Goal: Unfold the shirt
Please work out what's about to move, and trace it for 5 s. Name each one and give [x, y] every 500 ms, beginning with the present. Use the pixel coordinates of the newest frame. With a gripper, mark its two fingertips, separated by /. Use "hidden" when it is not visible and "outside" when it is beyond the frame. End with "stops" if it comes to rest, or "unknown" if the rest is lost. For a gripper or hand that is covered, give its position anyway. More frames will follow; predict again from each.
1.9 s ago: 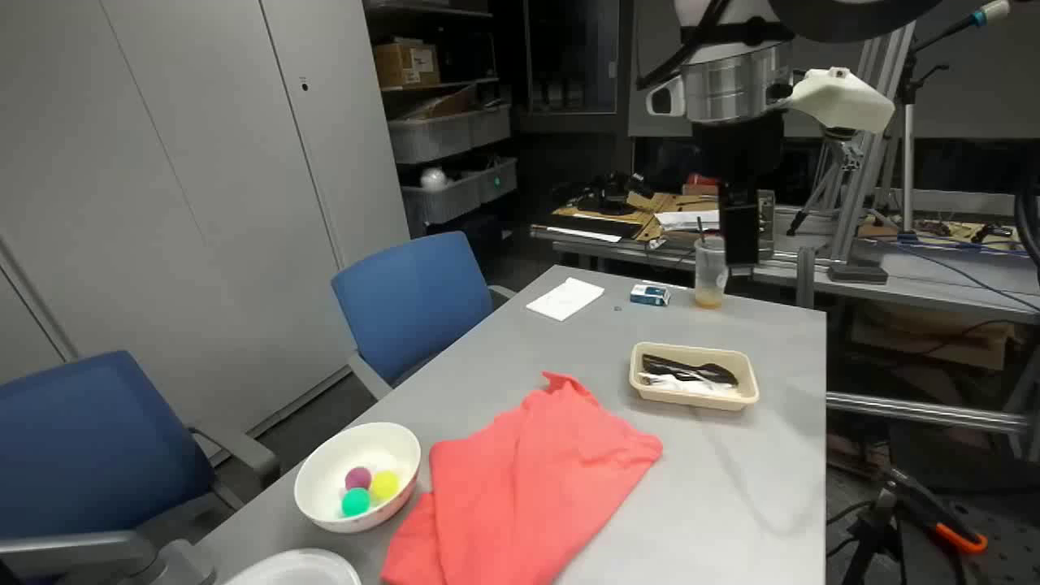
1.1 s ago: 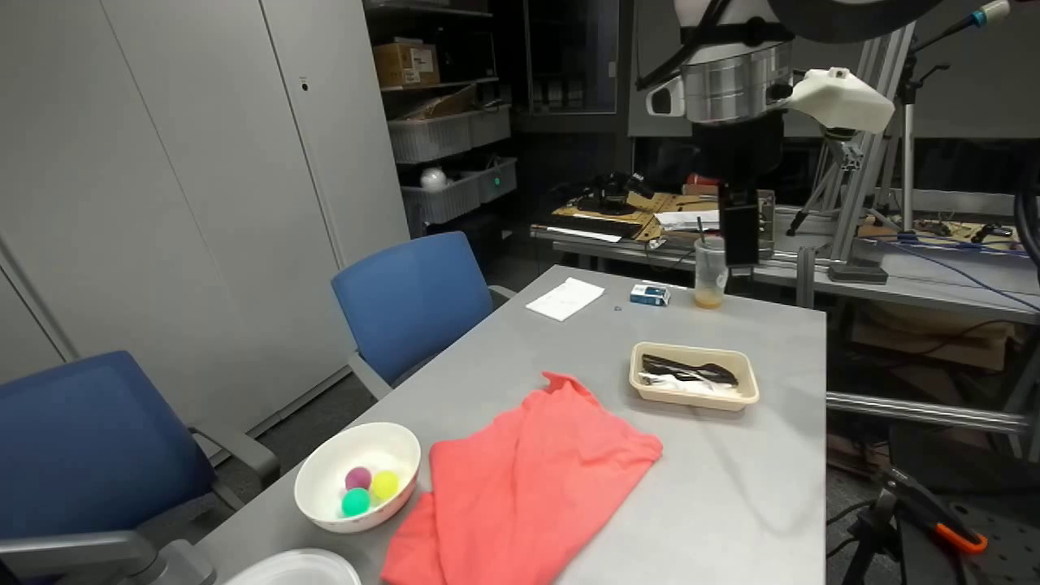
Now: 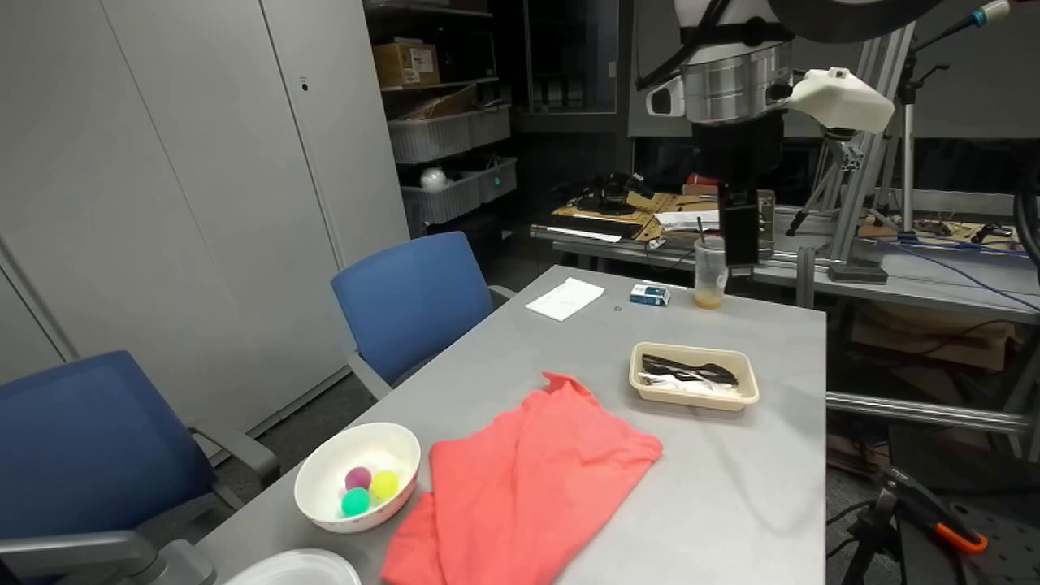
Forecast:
gripper: [737, 248]/[740, 288] [737, 249]/[740, 288] [692, 268]/[691, 308] [617, 288]/[599, 327] [604, 299]/[583, 337] [566, 336]/[543, 378] [530, 374]/[502, 415] [528, 375]/[501, 416] [515, 414]/[483, 460] [497, 443]/[459, 485] [484, 455]/[446, 495]

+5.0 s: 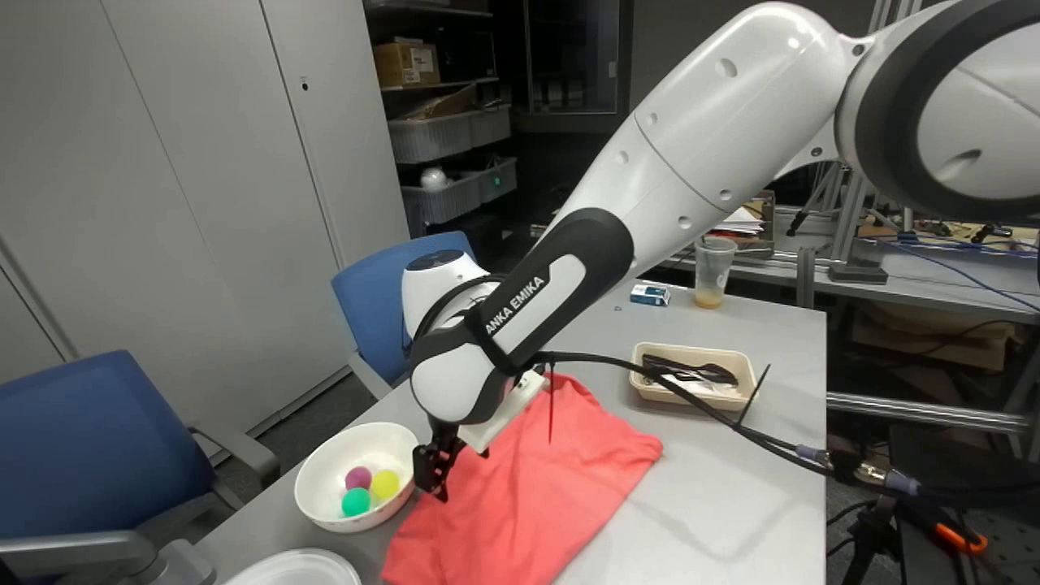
gripper: [484, 455]/[446, 495] [472, 469]/[436, 508] [456, 479]/[441, 495] [445, 482]/[445, 483] [444, 480]/[443, 480] [454, 479]/[437, 497] [463, 461]/[425, 498] [463, 473]/[435, 501] [451, 483]/[446, 488] [445, 485]/[444, 487] [471, 479]/[470, 480]

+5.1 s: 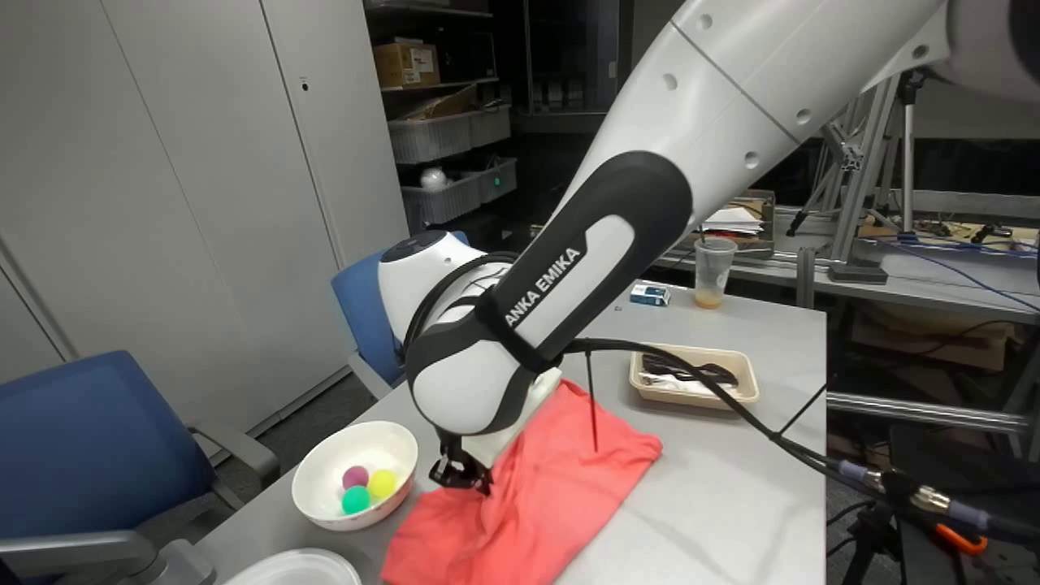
coral pink t-shirt: [526, 492] [532, 505] [561, 520] [576, 521] stops
gripper: [487, 486]/[485, 487] [597, 559]/[595, 562] outside outside outside [660, 478]/[633, 539] [618, 457]/[578, 500] [614, 470]/[568, 506] [617, 471]/[573, 501] [605, 481]/[581, 496] [591, 489]/[590, 490]

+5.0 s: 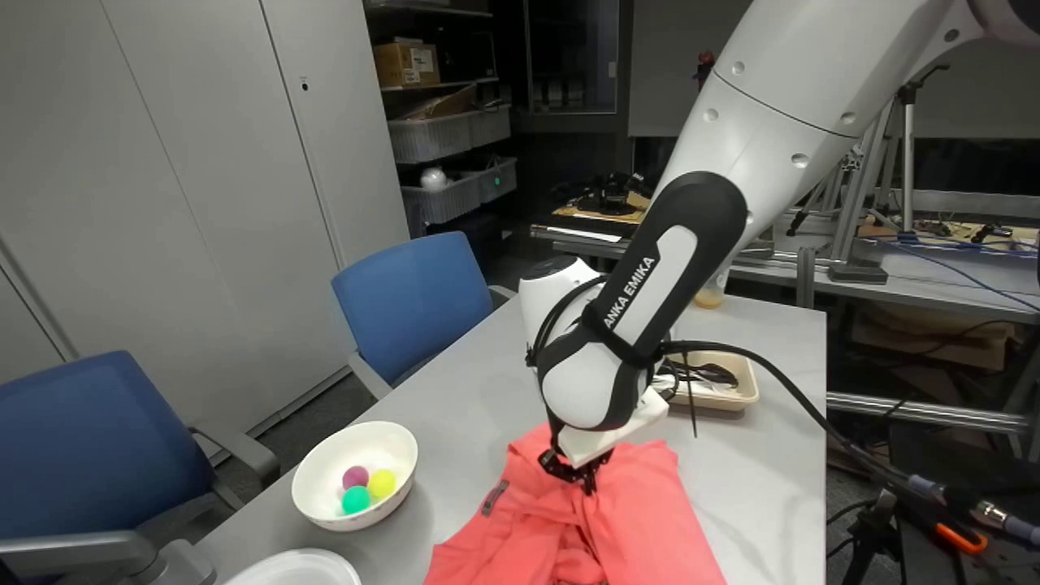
coral pink t-shirt: [577, 520] [578, 519] [582, 518] [600, 517] [620, 518] [629, 520] stops
gripper: [591, 489]/[590, 490] [602, 481]/[601, 482] [680, 489]/[679, 491] [763, 480]/[762, 482] [804, 446]/[803, 447] [835, 421]/[817, 440] [805, 429]/[761, 473] [757, 445]/[722, 493] [692, 480]/[666, 538] [694, 479]/[669, 535] [667, 484]/[641, 542]

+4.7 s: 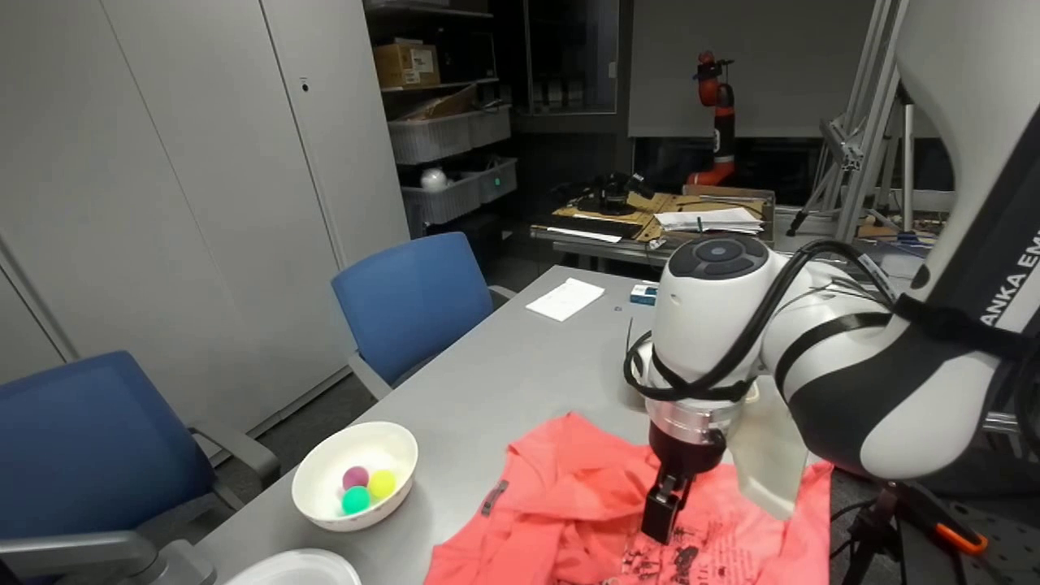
coral pink t-shirt: [630, 520] [630, 520] [630, 520] [625, 519] [614, 514] [599, 506] [591, 504] stops
gripper: [685, 479]/[661, 536] [652, 492]/[625, 549] [621, 530]/outside [596, 556]/outside [570, 511]/[541, 564] [544, 491]/[513, 538] [540, 491]/[507, 537] [571, 501]/[538, 552] [599, 519]/[563, 576] [615, 567]/outside outside

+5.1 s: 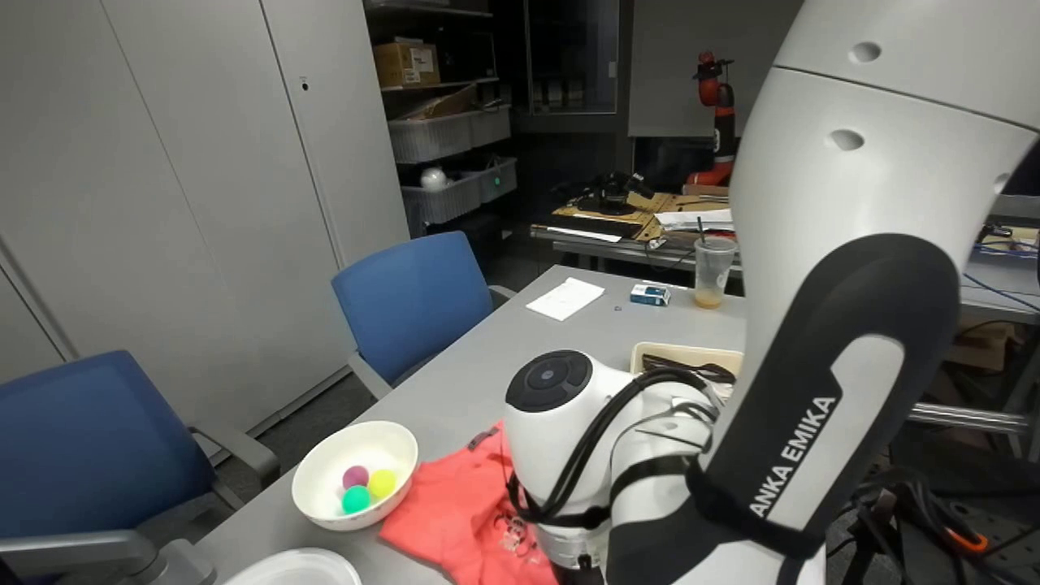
coral pink t-shirt: [591, 504] [591, 504] [591, 505] [592, 518] [594, 528] stops
gripper: outside outside outside outside outside outside outside outside [702, 517]/outside [733, 471]/[728, 556] [703, 404]/[691, 482]

